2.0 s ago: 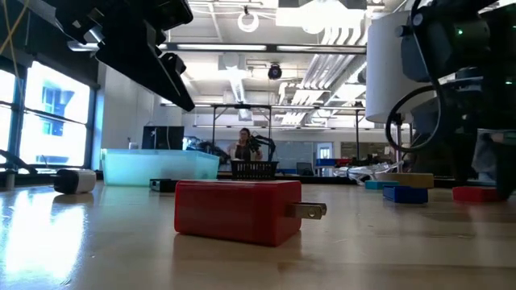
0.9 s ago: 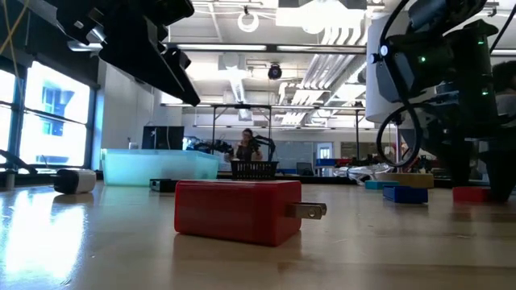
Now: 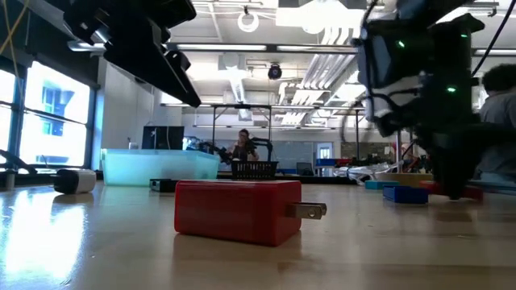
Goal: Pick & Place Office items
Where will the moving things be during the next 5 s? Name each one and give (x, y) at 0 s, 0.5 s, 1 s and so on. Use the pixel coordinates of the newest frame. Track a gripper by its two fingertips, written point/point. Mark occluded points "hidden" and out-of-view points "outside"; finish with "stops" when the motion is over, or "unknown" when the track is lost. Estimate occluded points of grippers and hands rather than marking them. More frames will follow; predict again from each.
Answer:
small red box: (451, 190) (461, 167) (386, 131) (364, 92) (370, 42) (398, 57) (393, 51) (366, 31) (348, 21) stops
robot's left gripper: (200, 105)/(186, 98) (201, 107)/(189, 99) (200, 107)/(188, 98) (201, 108)/(189, 98) (203, 106)/(191, 97) (217, 94)/(209, 83) (222, 87)/(215, 73) (264, 33)/(256, 8) (299, 41)/(298, 25) (299, 34)/(294, 14) (300, 33)/(295, 13)
robot's right gripper: (452, 199)/(445, 192) (456, 171)/(457, 161) (378, 132)/(385, 128) (346, 111)/(352, 110) (368, 26)/(371, 29) (409, 10)/(410, 14) (381, 68)/(377, 75) (358, 28)/(349, 39) (353, 4)/(341, 17) stops

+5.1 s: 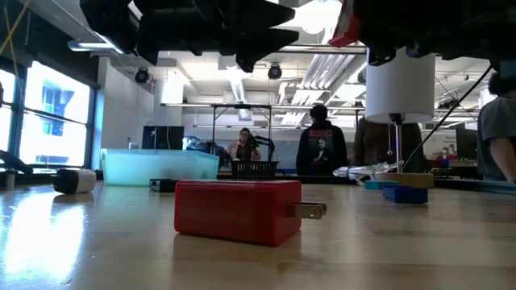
small red box: (347, 22) (347, 19) hidden hidden hidden hidden hidden hidden (207, 85) (227, 102) (250, 141)
robot's left gripper: (300, 35)/(296, 16) (303, 23)/outside outside outside outside outside outside outside (235, 56)/(236, 52) (221, 102)/(224, 100) (242, 138)/(246, 137)
robot's right gripper: (351, 7)/(340, 19) outside outside outside outside outside outside (313, 24)/(315, 22) (352, 59)/(349, 60) (338, 70)/(337, 74) (320, 82)/(321, 85)

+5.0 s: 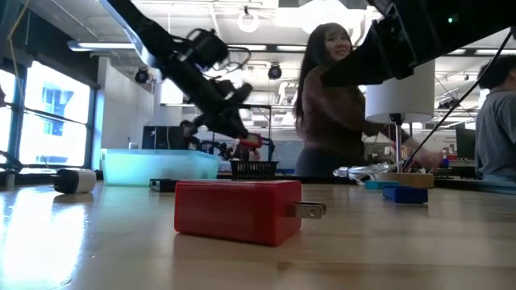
small red box: (250, 141) (249, 154) (252, 155) (250, 157) (246, 160) hidden hidden hidden hidden hidden hidden
robot's left gripper: (242, 138)/(246, 137) (241, 155)/(245, 154) (247, 153)/(251, 151) (246, 154)/(251, 152) (243, 156)/(249, 154) (247, 120)/(256, 117) (224, 61)/(230, 54) (191, 40)/(190, 25) (187, 33)/(186, 16) (200, 31)/(201, 14) (202, 31)/(204, 14)
robot's right gripper: (320, 82)/(321, 85) (316, 83)/(318, 89) (315, 85)/(317, 89) (315, 81)/(316, 85) (316, 77)/(317, 82) (309, 39)/(310, 46) outside outside outside outside outside

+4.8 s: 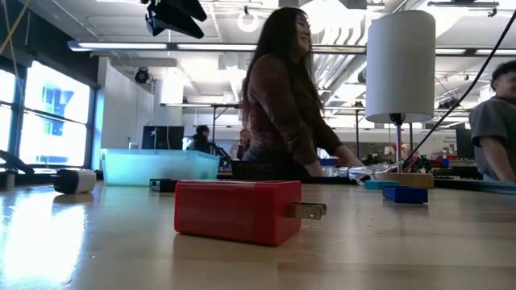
robot's left gripper: (204, 35)/(206, 20) (201, 26)/(203, 8) (202, 26)/(204, 7) (201, 26)/(204, 7) (201, 26)/(203, 6) (188, 37)/(188, 20) (190, 38)/(190, 22) (204, 33)/(202, 18) (214, 42)/(214, 28) (219, 36)/(219, 21) (225, 29)/(226, 13)
robot's right gripper: outside outside outside outside outside outside outside/(466, 22) outside outside outside outside

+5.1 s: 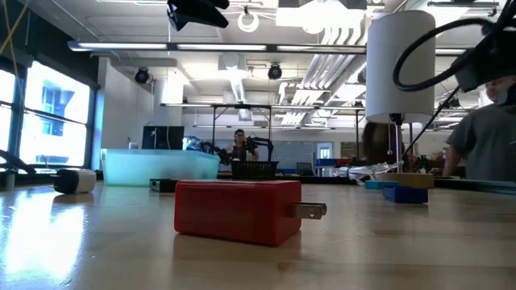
robot's left gripper: (229, 25)/(230, 8) (233, 24)/(235, 7) (235, 44)/(236, 28) (240, 46)/(242, 31) (241, 46)/(242, 32) outside outside outside outside outside outside
robot's right gripper: outside outside outside outside outside (413, 34)/(408, 43) outside outside outside outside outside

